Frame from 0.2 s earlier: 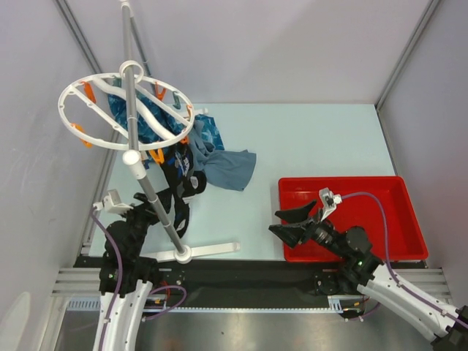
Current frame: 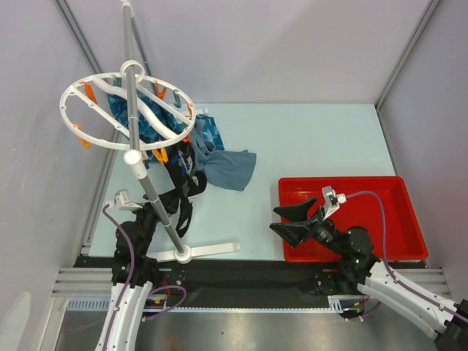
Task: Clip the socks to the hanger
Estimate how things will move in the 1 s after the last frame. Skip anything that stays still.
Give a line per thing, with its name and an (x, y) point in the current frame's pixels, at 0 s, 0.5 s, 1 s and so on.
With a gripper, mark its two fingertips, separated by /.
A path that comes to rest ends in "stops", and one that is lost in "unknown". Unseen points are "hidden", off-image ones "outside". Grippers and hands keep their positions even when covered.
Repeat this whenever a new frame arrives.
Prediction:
robot's left gripper: (166, 194)/(178, 187) (168, 181)/(176, 182) (169, 182)/(176, 182)
robot's right gripper: (270, 223)/(274, 209) (279, 218)/(280, 201) (277, 213)/(279, 200)

